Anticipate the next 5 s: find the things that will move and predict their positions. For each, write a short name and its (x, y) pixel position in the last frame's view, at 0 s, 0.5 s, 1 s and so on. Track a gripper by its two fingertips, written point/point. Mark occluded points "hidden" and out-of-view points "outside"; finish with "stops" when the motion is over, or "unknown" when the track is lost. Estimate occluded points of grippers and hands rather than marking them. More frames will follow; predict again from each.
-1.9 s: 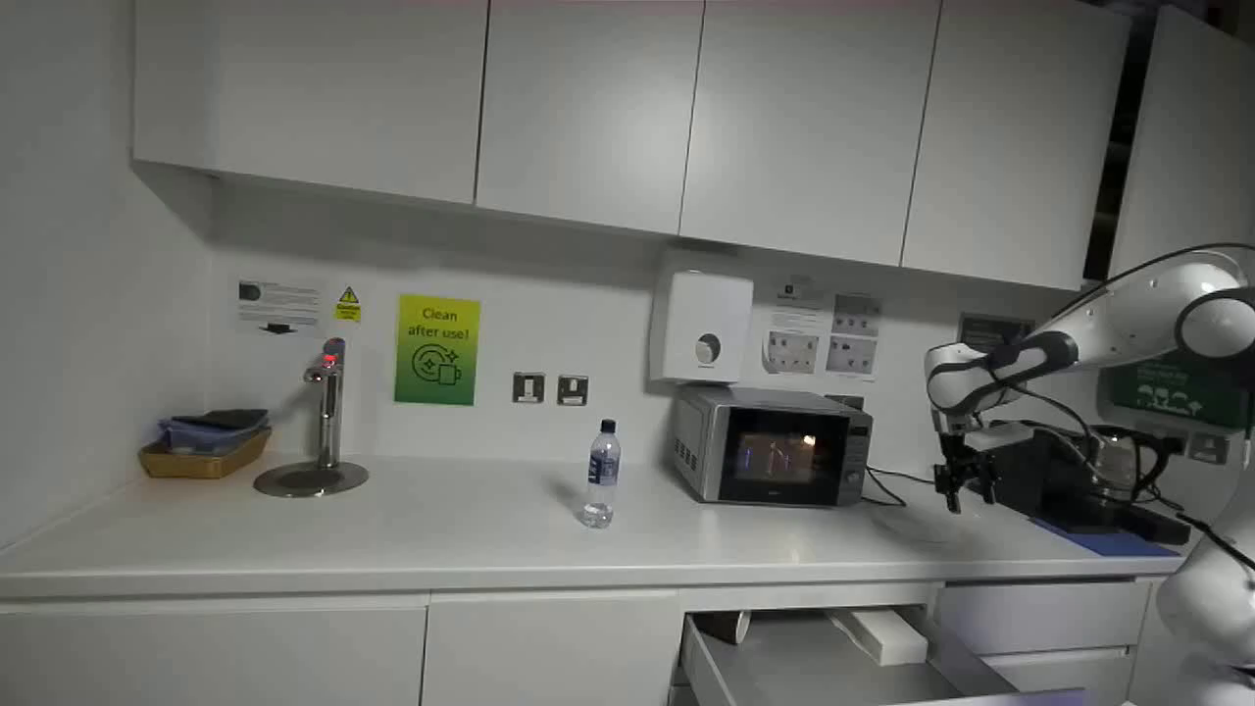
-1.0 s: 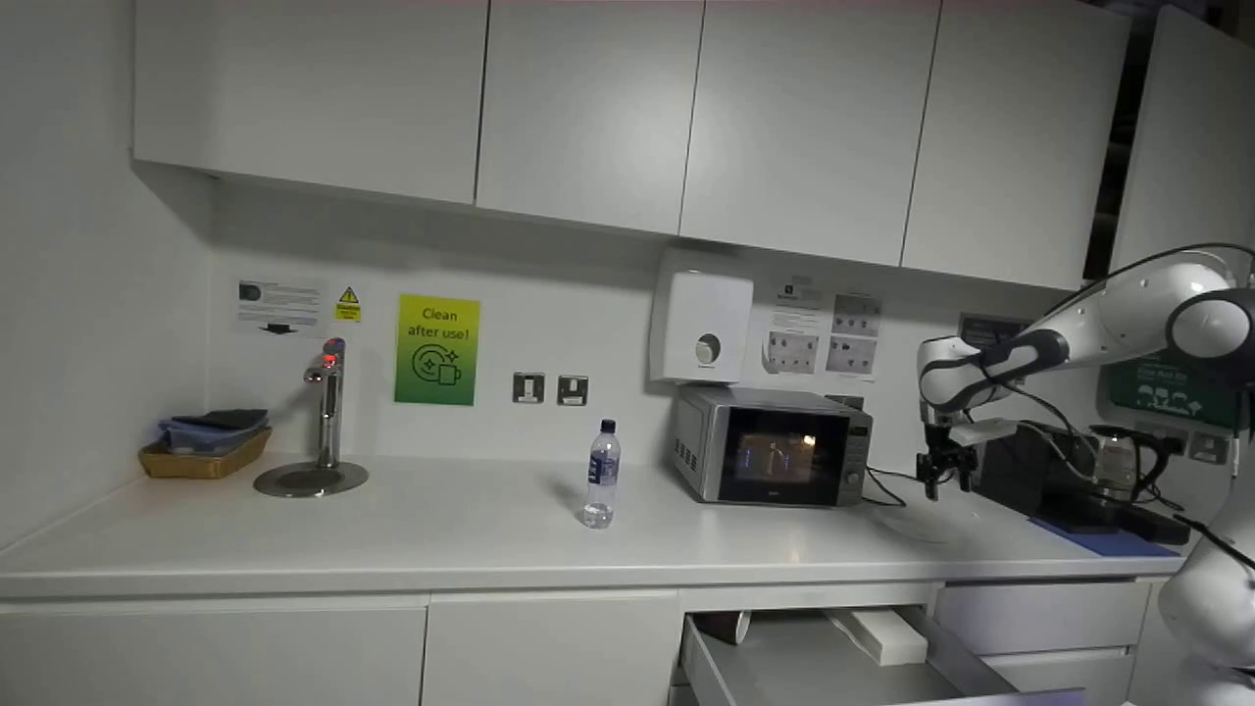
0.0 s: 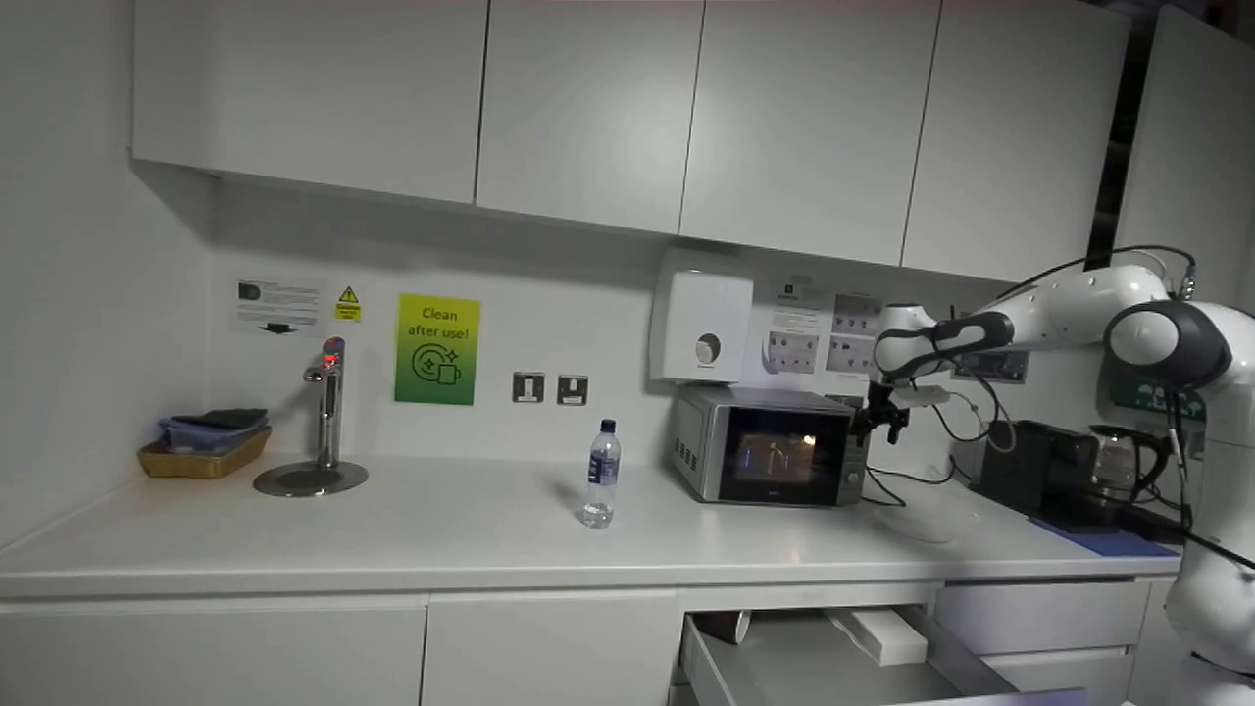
gripper: (892, 443)/(863, 449) (867, 423)/(840, 427) (857, 405)/(830, 409) (845, 395)/(821, 400) (840, 399)/(817, 400) (837, 408)/(816, 410) (836, 412)/(817, 416) (835, 414)/(817, 417) (835, 425)/(817, 428) (832, 431)/(815, 432) (837, 431)/(825, 432)

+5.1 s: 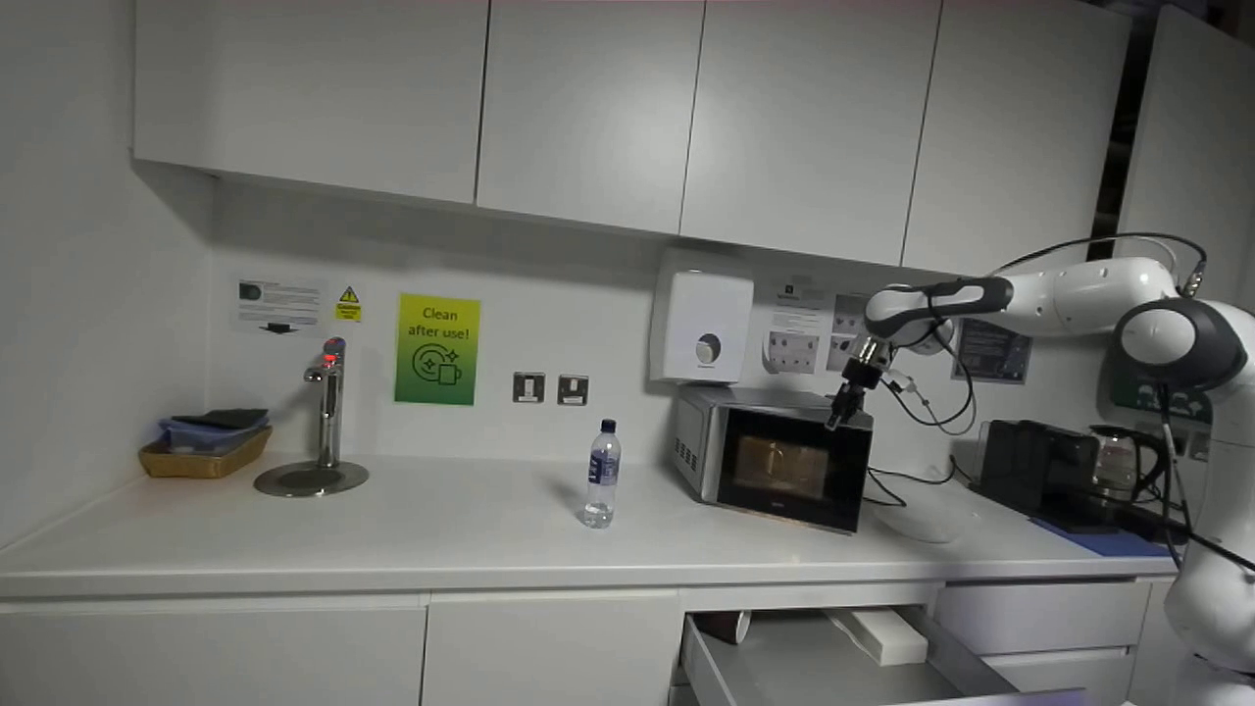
black microwave door: (792, 467) (792, 472) (791, 476) (784, 478) (777, 481) stops
gripper: (839, 430)/(830, 430) (843, 442)/(841, 439) (835, 449)/(835, 446) (824, 448)/(826, 446) (811, 449)/(817, 448) (800, 462)/(807, 461) (797, 445)/(804, 445) (808, 401)/(809, 400) (865, 384)/(852, 383) (903, 428)/(883, 428) (905, 463)/(885, 465)

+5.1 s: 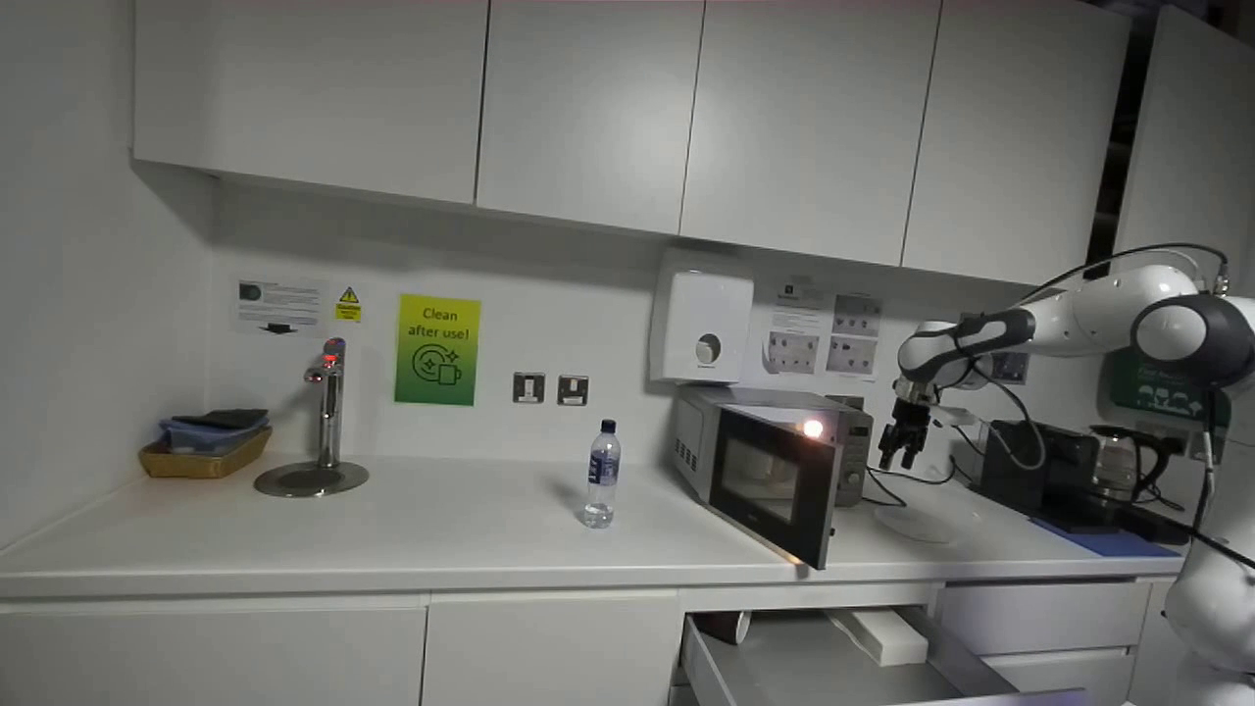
gripper: (905, 468)/(885, 470) (893, 488)/(880, 494) (865, 488)/(855, 498) (842, 483)/(830, 494) (832, 481)/(815, 488) (832, 482)/(814, 491) (832, 482)/(814, 491) (830, 481)/(812, 490) (822, 482)/(804, 493) (816, 484)/(797, 495) (808, 479)/(790, 491)

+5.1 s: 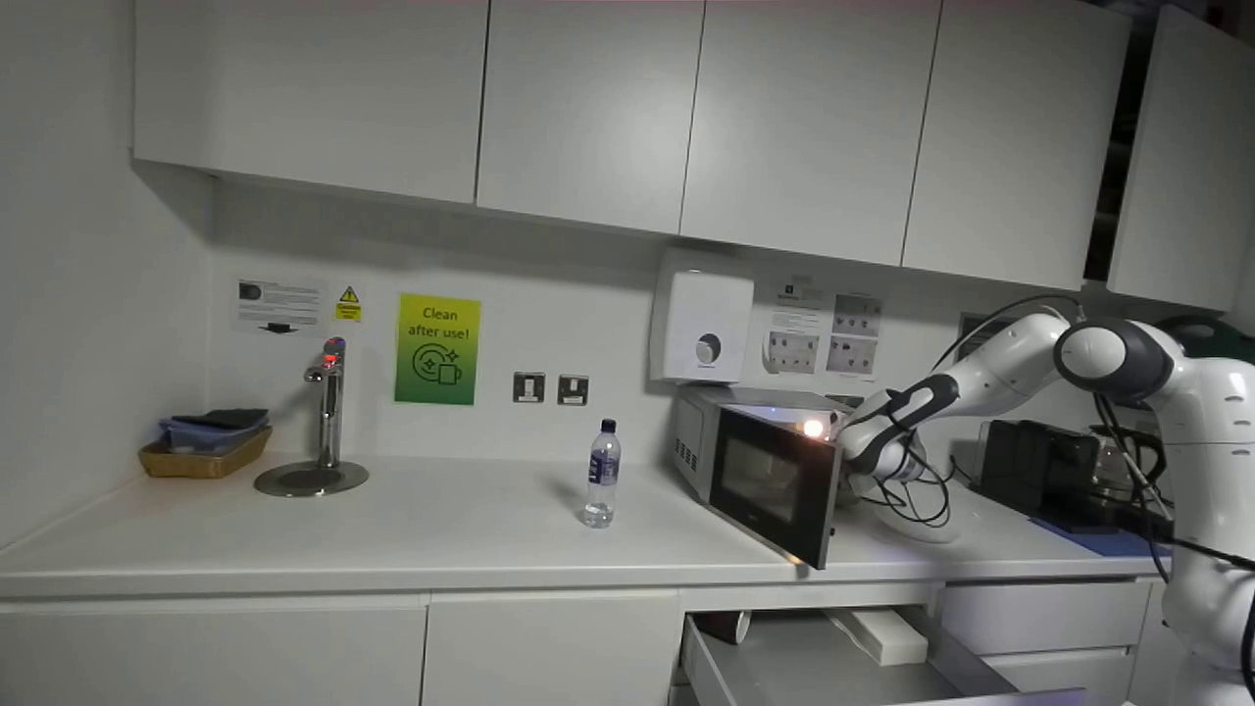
gripper: (808, 478)/(790, 490) (810, 474)/(791, 484) (803, 471)/(785, 480) (796, 466)/(777, 475) (790, 466)/(772, 474) (790, 463)/(771, 471) (788, 464)/(769, 471) (790, 459)/(770, 465) (790, 457)/(769, 463) stops

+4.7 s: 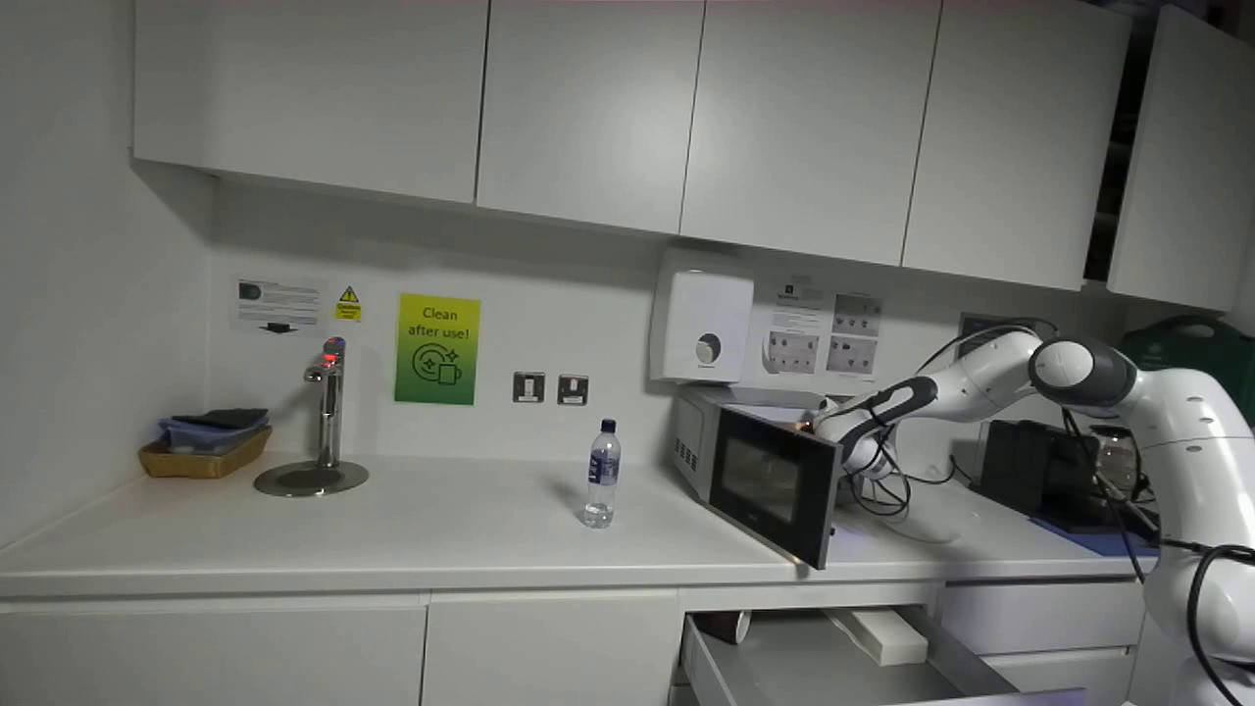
white mug with yellow interior: (778, 463) (778, 463) (778, 463) hidden hidden hidden hidden hidden hidden hidden (831, 469)
gripper: (784, 453)/(765, 459) (782, 450)/(765, 456) (774, 452)/(769, 453) (773, 452)/(769, 453) (774, 452)/(770, 453) (780, 451)/(776, 453) (787, 454)/(783, 455) (798, 457)/(794, 458) (808, 458)/(804, 459) (818, 448)/(813, 450) (834, 452)/(830, 454)

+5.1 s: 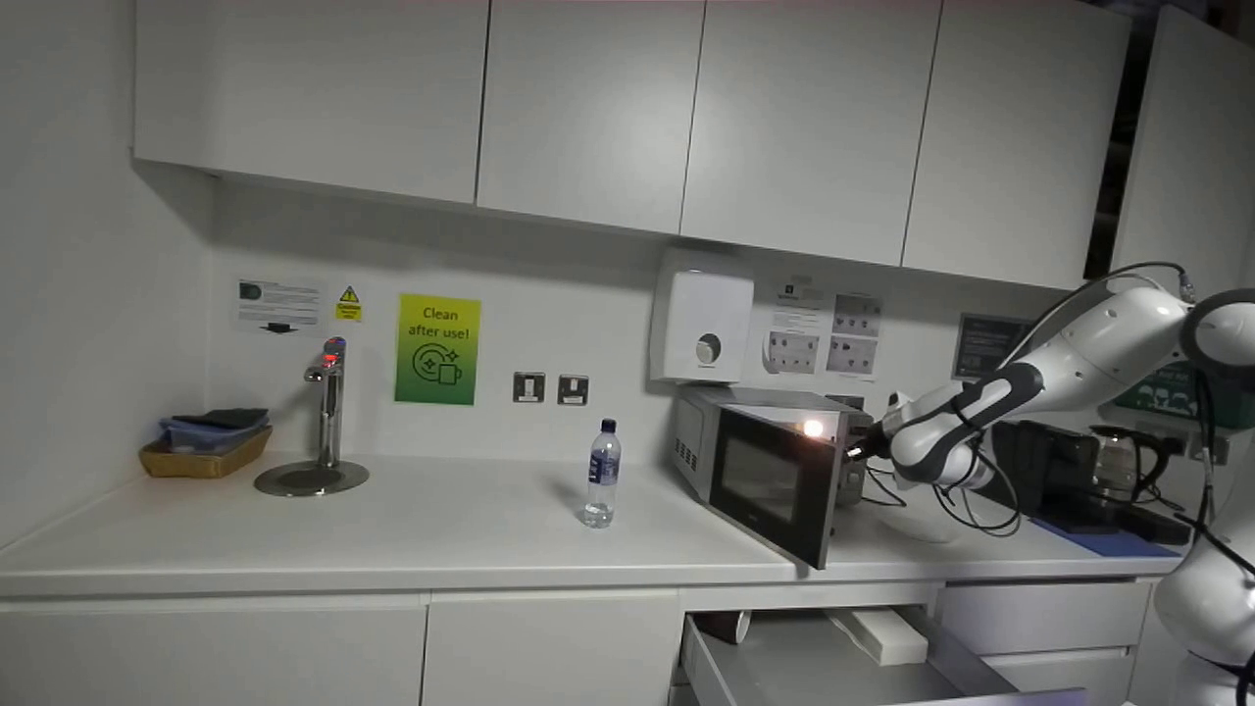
white mug with yellow interior: (831, 469) (839, 474) (841, 472) (841, 479) (844, 479) (847, 480) (853, 481) (861, 484) (864, 487) (860, 490) (853, 492)
gripper: (837, 460)/(832, 462) (849, 466)/(844, 468) (858, 459)/(853, 460) (858, 466)/(853, 468) (866, 468)/(862, 470) (868, 469)/(864, 471) (871, 469)/(868, 471) (886, 474)/(882, 476) (889, 477)/(886, 480) (882, 477)/(880, 480) (874, 481)/(873, 483)

